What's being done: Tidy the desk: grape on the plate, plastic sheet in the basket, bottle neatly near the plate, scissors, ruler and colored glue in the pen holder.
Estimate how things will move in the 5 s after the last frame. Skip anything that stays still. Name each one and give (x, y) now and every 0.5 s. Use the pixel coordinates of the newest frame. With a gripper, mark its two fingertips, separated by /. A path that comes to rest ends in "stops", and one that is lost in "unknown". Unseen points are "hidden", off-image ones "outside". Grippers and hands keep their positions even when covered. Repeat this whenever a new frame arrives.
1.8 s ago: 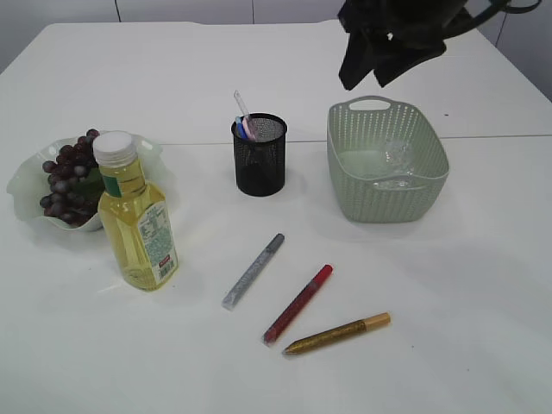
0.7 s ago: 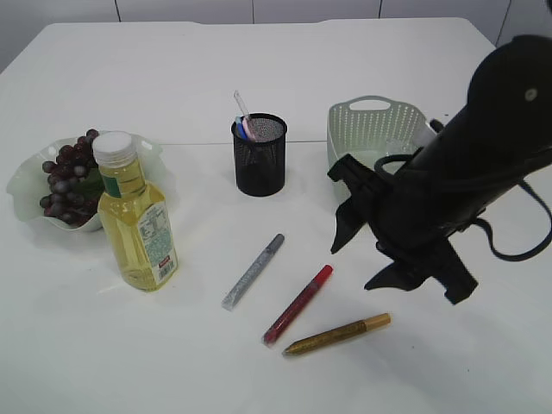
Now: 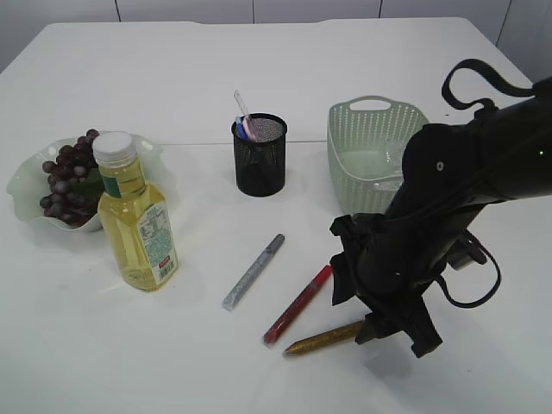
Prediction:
gold glitter glue pen: (337, 334) (337, 334) (337, 335) (339, 335) (352, 309) (347, 242) (332, 164) (318, 70) (285, 68) (264, 82) (268, 125)
robot's right gripper: (338, 305)/(360, 338) (336, 314)/(357, 347) (337, 323)/(353, 350) (343, 335)/(347, 340) (358, 298)/(363, 301) (361, 255)/(367, 256) (335, 198)/(340, 199) (313, 60)/(317, 60) (269, 40)/(272, 38) (259, 74)/(262, 72) (255, 87)/(266, 80)

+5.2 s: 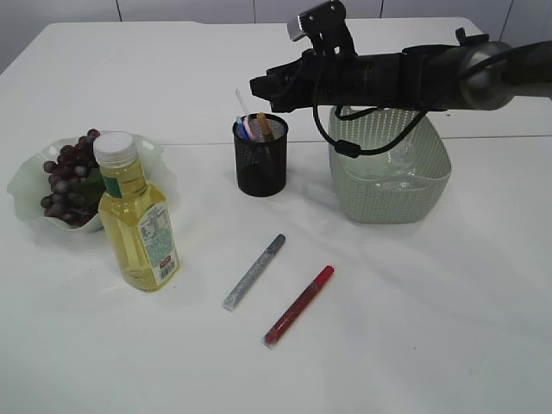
red glitter glue pen: (298, 304) (298, 304) (298, 304) (298, 304) (298, 304) (298, 304) (298, 304) (298, 304) (302, 308) (291, 307) (294, 205)
robot's right gripper: (255, 87)/(269, 78) (274, 59)/(292, 58) (322, 92)/(344, 91) (308, 258)/(335, 252) (296, 249)/(322, 262) (303, 260)/(328, 274) (302, 273)/(326, 288) (293, 285)/(315, 300) (303, 294)/(316, 301) (295, 293)/(299, 295) (290, 191)/(293, 192)

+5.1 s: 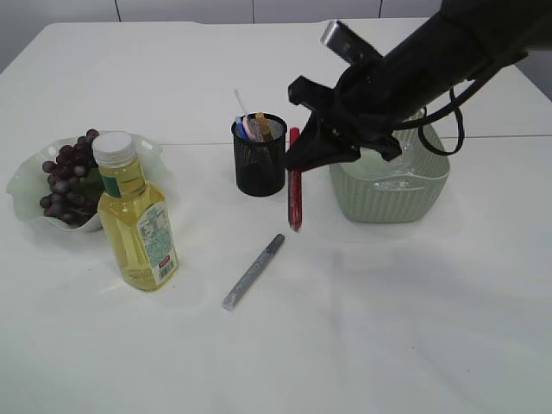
red glitter glue pen: (295, 179) (282, 90) (270, 49) (269, 89) (269, 134) (271, 144) (273, 142) hidden hidden hidden hidden
robot's right gripper: (287, 162)/(290, 163) (269, 63)/(272, 63) (267, 40)/(269, 39) (262, 75)/(265, 74) (261, 95)/(267, 91) (260, 70)/(280, 64) (285, 82)/(311, 83) (239, 152)/(272, 154) (241, 201)/(270, 214) (238, 238)/(264, 251) (244, 264)/(269, 276)

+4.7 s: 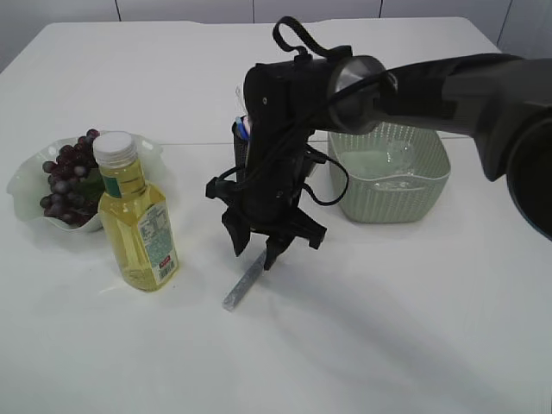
silver glitter glue pen: (254, 271) (251, 273) (248, 275) (245, 278) (269, 257) (293, 235) (298, 151) (292, 74) (274, 83) (262, 99) (265, 132)
robot's right gripper: (241, 252)/(267, 264) (243, 264)/(268, 275) (249, 268)/(261, 273) (244, 274)/(248, 275) (251, 250)/(255, 250) (274, 215)/(277, 215) (318, 144)/(321, 144) (289, 66)/(292, 65) (257, 63)/(260, 62) (258, 100)/(261, 98) (249, 95)/(274, 88)

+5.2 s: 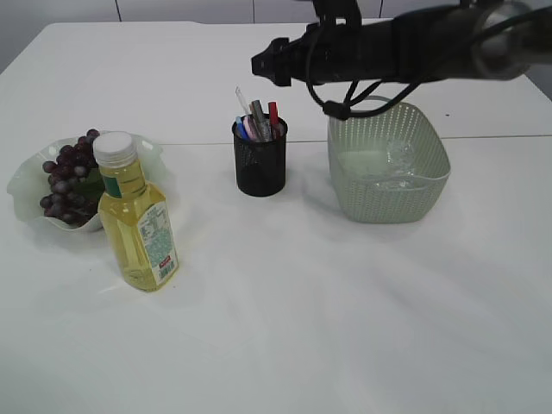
robot's right gripper: (254, 69)/(281, 66) (308, 97)/(336, 96) (374, 139)/(406, 134) (447, 155)/(486, 146) outside outside stops

